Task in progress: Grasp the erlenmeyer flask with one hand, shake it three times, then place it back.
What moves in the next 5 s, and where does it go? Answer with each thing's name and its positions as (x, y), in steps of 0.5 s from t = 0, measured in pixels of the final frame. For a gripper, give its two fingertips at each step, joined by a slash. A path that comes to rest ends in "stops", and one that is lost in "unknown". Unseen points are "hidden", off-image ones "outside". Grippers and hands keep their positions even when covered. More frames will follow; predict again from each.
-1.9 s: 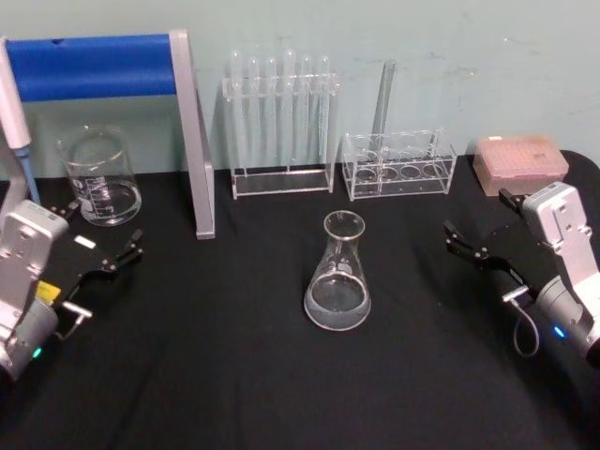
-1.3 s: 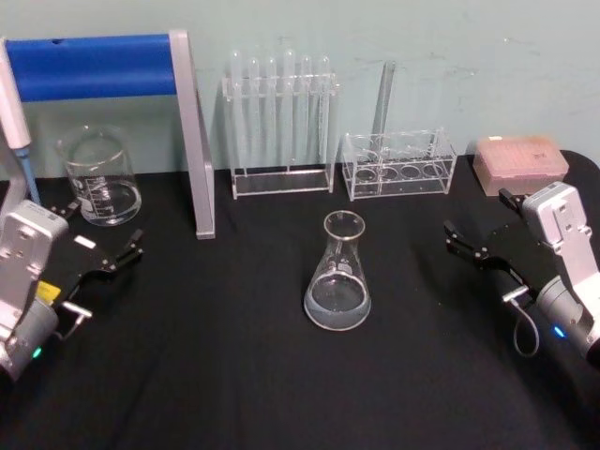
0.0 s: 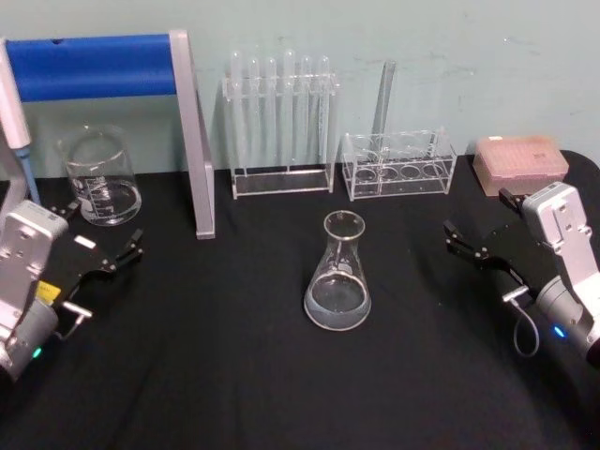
robot's right gripper: (451, 224)/(503, 193) (451, 224)/(503, 193) (451, 224)/(503, 193) (446, 236)/(497, 205) (417, 268)/(465, 234) (369, 280)/(413, 243) (338, 264)/(382, 230) (320, 250)/(365, 218) (315, 247)/(360, 216) (318, 245)/(356, 218) (327, 238)/(348, 224)

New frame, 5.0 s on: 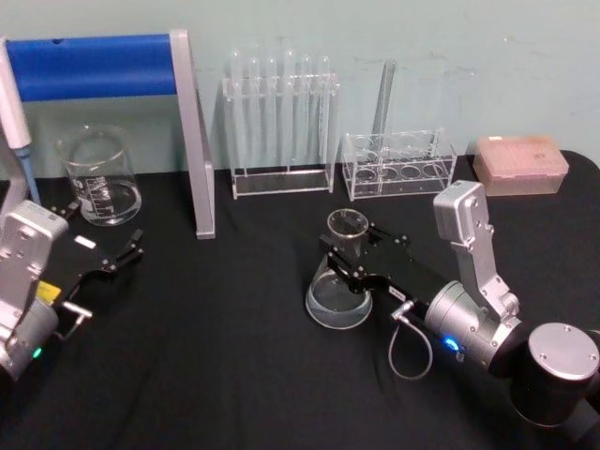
glass erlenmeyer flask: (341, 275) (347, 270) (358, 239) (361, 227) (352, 237) (309, 267) (276, 298) (324, 256) (390, 211) (420, 199) (379, 213)
robot's right gripper: (327, 238)/(348, 224) (332, 233)/(352, 219) (345, 195)/(368, 181) (351, 185)/(374, 170) (342, 194)/(365, 180) (291, 226)/(314, 209) (246, 270)/(268, 247) (299, 216)/(323, 200) (386, 165)/(411, 155) (425, 154)/(451, 146) (364, 173)/(389, 162)

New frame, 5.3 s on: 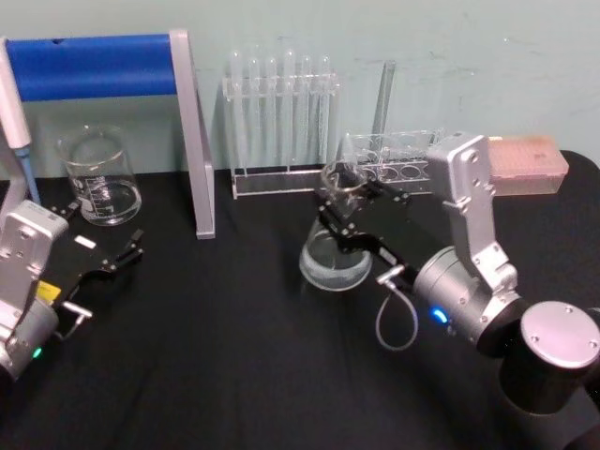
glass erlenmeyer flask: (337, 231) (322, 240) (388, 209) (431, 198) (413, 206) (353, 232) (310, 260) (314, 257) (369, 221) (422, 196) (409, 204)
robot's right gripper: (321, 191)/(345, 178) (306, 200)/(331, 185) (378, 167)/(403, 157) (431, 155)/(457, 147) (409, 161)/(434, 152) (331, 194)/(356, 180) (289, 223)/(312, 206) (283, 225)/(306, 207) (358, 176)/(382, 163) (419, 153)/(445, 143) (401, 161)/(426, 150)

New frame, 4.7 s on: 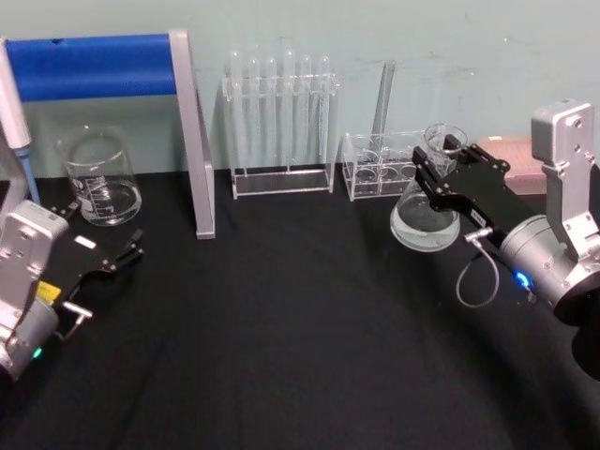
glass erlenmeyer flask: (431, 193) (395, 211) (375, 221) (366, 240) (358, 261) (354, 274) (350, 283) (349, 288) stops
robot's right gripper: (422, 152)/(447, 142) (381, 172)/(405, 159) (358, 183)/(382, 170) (353, 201)/(377, 187) (345, 223)/(367, 208) (341, 238)/(363, 223) (336, 247)/(358, 232) (334, 253)/(356, 238) (334, 254)/(355, 239) (326, 259)/(363, 232) (322, 263)/(369, 230)

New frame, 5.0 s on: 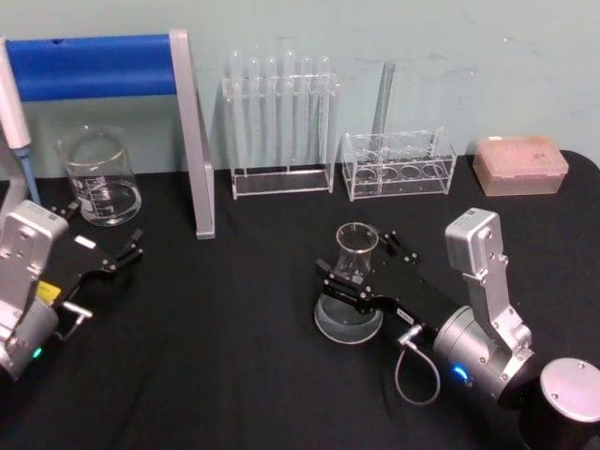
robot's right gripper: (322, 263)/(369, 230) (339, 280)/(385, 244) (368, 289)/(412, 252) (413, 238)/(466, 211) (414, 217)/(468, 192) stops

